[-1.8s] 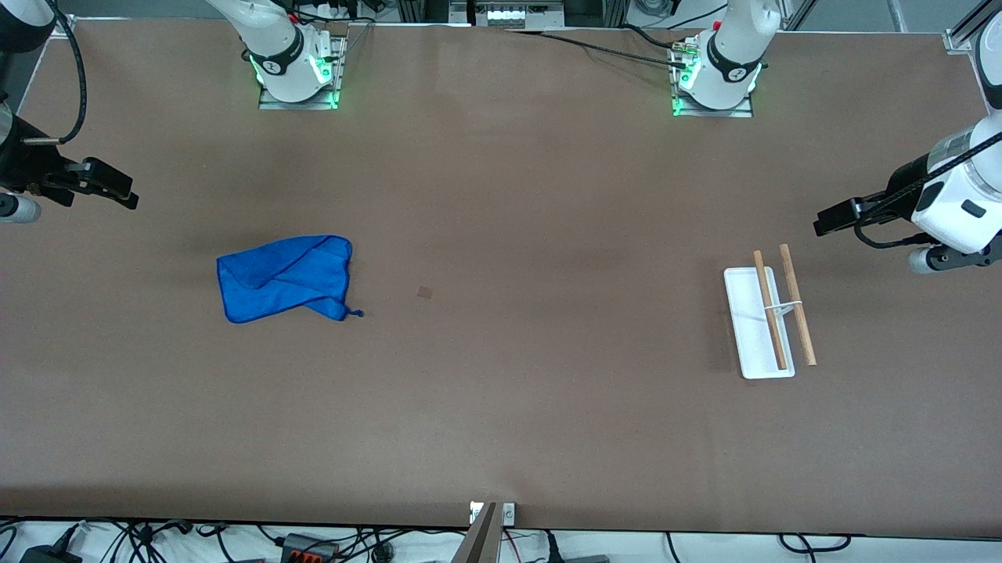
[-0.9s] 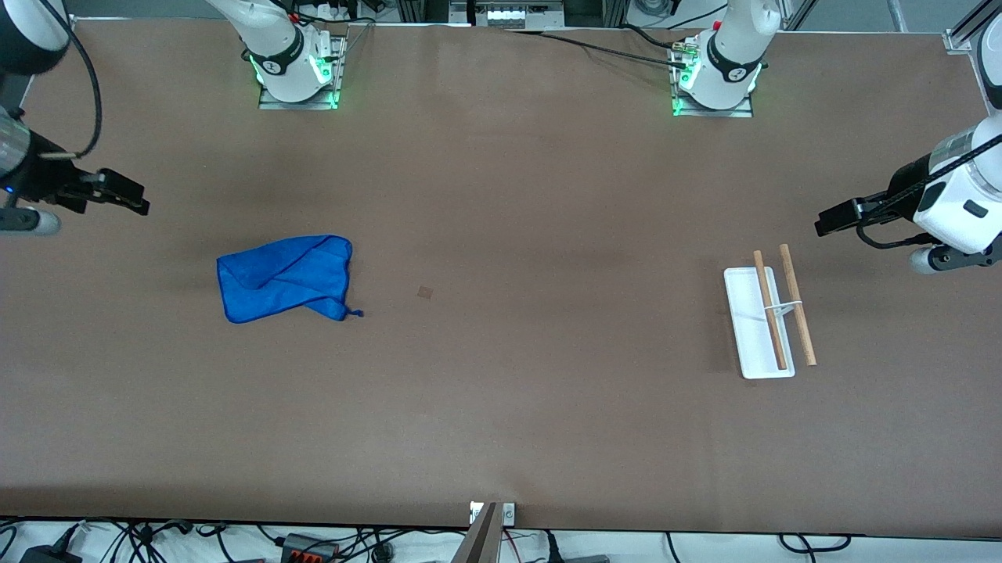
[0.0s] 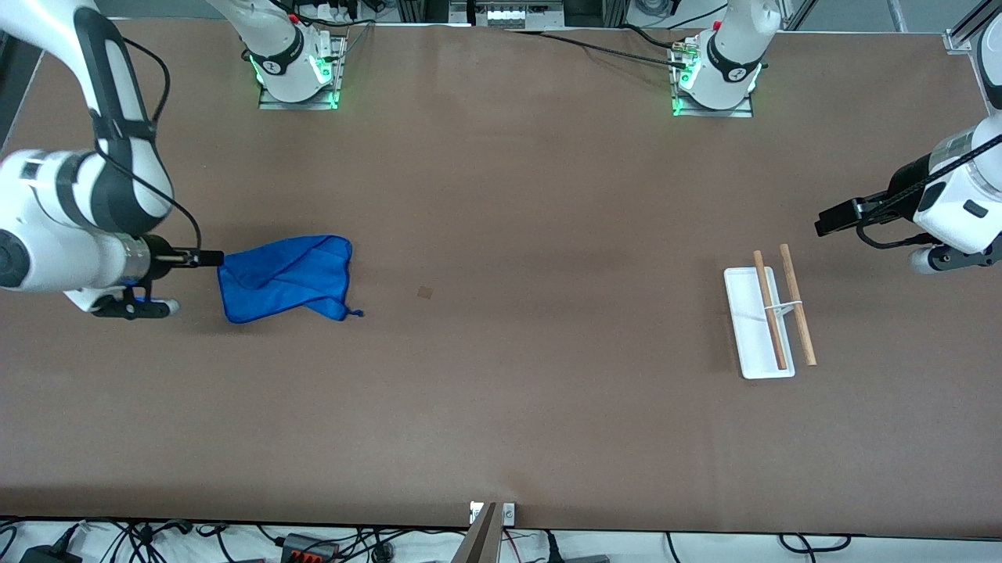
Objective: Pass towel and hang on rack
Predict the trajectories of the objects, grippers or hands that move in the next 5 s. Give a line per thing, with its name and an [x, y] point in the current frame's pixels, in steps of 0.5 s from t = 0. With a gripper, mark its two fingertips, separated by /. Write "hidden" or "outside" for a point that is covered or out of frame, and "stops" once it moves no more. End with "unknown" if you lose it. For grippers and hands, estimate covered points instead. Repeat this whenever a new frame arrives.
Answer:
blue towel: [286, 277] [286, 277] [286, 277] [286, 277] [286, 277] [286, 277] [290, 278] [327, 289] [444, 261] [556, 233] [582, 229]
robot's left gripper: [819, 229]/[875, 219] [819, 229]/[875, 219] [819, 229]/[875, 219] [819, 229]/[875, 219] [819, 229]/[875, 219] [819, 229]/[875, 219] [819, 229]/[875, 219] [819, 229]/[875, 219] [818, 228]/[874, 218] [803, 214]/[858, 206] [756, 216]/[799, 239]
robot's right gripper: [174, 257]/[219, 258] [210, 277]/[248, 278] [226, 276]/[259, 278] [230, 280]/[261, 283] [240, 280]/[255, 281] [244, 277]/[249, 277] [242, 271]/[243, 271] [306, 263]/[306, 263] [457, 211]/[458, 211] [560, 184]/[560, 183] [613, 171]/[614, 170]

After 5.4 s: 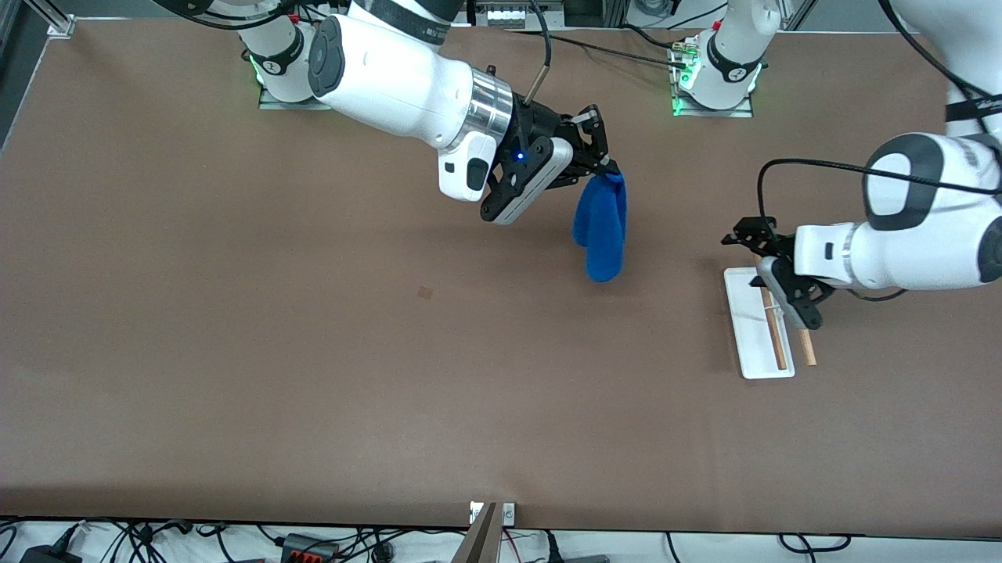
blue towel: [603, 227] [577, 236] [592, 232] [583, 236] [586, 233] [586, 231] [586, 229] [588, 230] [584, 254] [595, 275] [643, 281]
robot's left gripper: [724, 241]/[749, 280] [669, 240]/[684, 282] [643, 240]/[653, 284] [610, 234]/[614, 278] [572, 222]/[574, 263] [567, 232]/[568, 255] [567, 243]/[567, 244] [568, 244]/[568, 245] [586, 254]/[586, 255] [609, 256]/[609, 256] [662, 257]/[662, 258]
robot's right gripper: [613, 173]/[614, 172] [613, 173]/[614, 172] [610, 179]/[611, 178] [610, 178]/[611, 178] [612, 176]/[613, 175] [615, 173]/[616, 172] [615, 173]/[616, 172] [614, 174]/[615, 173] [595, 193]/[620, 170] [502, 256]/[551, 225] [343, 295]/[394, 282]

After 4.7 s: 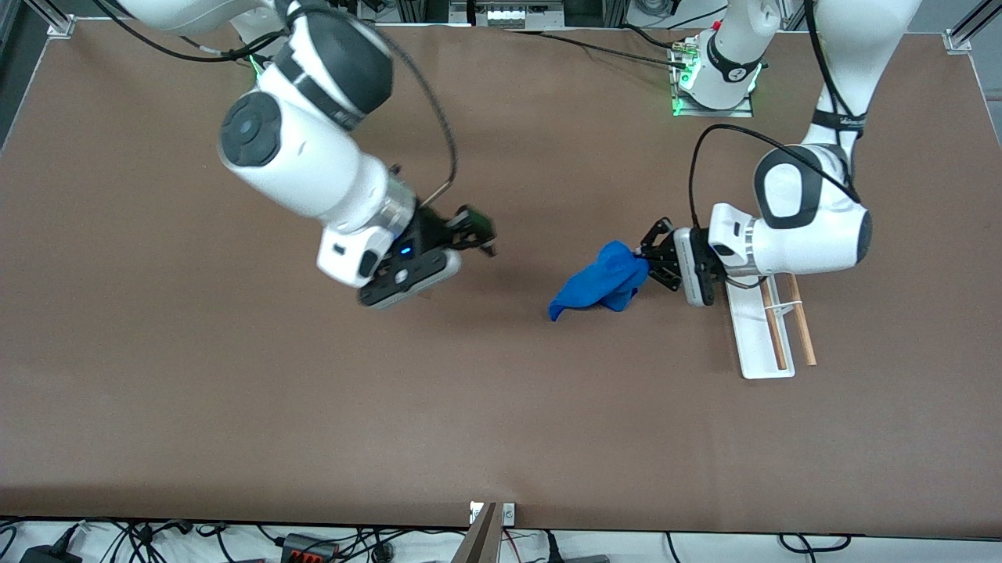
blue towel: [603, 280] [665, 281] [713, 274] [723, 278] [766, 287] [781, 294] [794, 298] [790, 300] [781, 301] [772, 302] [770, 302]
robot's left gripper: [623, 258]/[623, 258] [675, 252]/[675, 252] [730, 240]/[731, 240] [748, 244]/[748, 244] [810, 257]/[810, 257] [842, 281]/[842, 281] [869, 292]/[869, 292] [866, 295]/[866, 295] [862, 295]/[862, 296] [850, 291]/[868, 299] [841, 283]/[885, 302]
robot's right gripper: [440, 276]/[491, 252] [305, 298]/[358, 288] [201, 299]/[259, 300] [130, 287]/[189, 294] [40, 266]/[101, 274] [34, 249]/[96, 254] [53, 242]/[112, 247] [57, 223]/[116, 227] [63, 213]/[121, 217] stops

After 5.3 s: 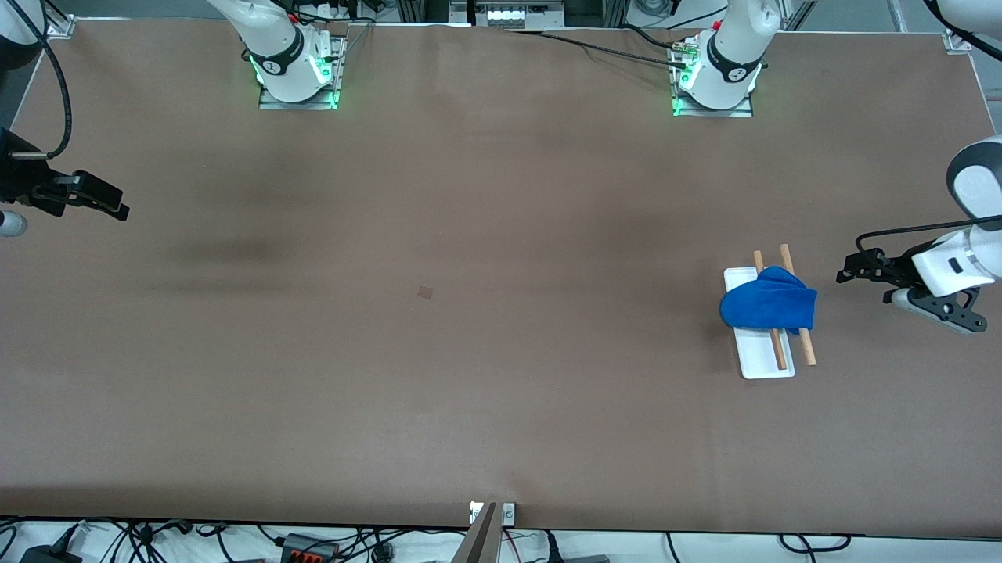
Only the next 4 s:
robot's left gripper: [838, 279]/[880, 298] [853, 252]/[898, 264] [869, 218]/[920, 219] [850, 200]/[908, 193] [866, 191]/[921, 183] [856, 191]/[914, 185] stops

